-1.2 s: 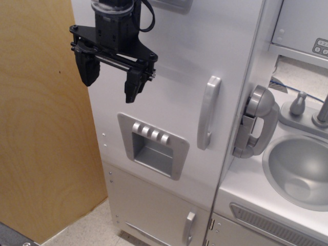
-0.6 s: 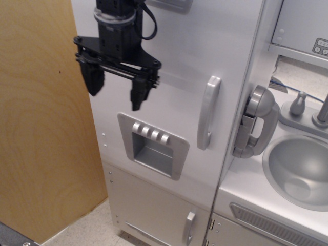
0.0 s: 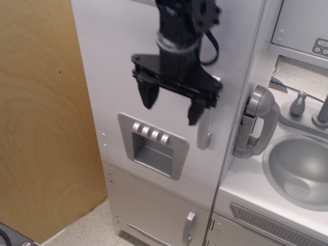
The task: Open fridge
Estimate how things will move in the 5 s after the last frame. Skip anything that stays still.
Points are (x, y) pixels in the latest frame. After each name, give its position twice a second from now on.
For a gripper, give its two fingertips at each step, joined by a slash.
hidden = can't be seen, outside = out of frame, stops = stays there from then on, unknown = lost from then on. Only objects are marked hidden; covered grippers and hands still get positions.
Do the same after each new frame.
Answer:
white upper fridge door: (164, 90) (164, 90) (164, 90) (164, 90) (163, 90) (160, 93) (151, 100) (150, 101) (152, 100) (149, 102) (130, 115)
black robot gripper: (148, 109)/(192, 125) (169, 132)/(212, 148) (171, 124)/(214, 139) (174, 116)/(215, 129) (185, 113)/(216, 124) (187, 123)/(200, 129) (168, 142)/(187, 155) (170, 152)/(204, 175) (206, 137)/(247, 167) (236, 143)/(277, 172) (192, 143)/(234, 170)

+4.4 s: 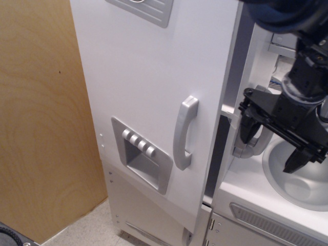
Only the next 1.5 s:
white upper fridge door: (152, 100) (134, 112) (116, 124) (101, 134)
black robot gripper: (245, 143)/(286, 173) (201, 143)/(242, 170) (157, 143)/(199, 168) (121, 143)/(164, 166)

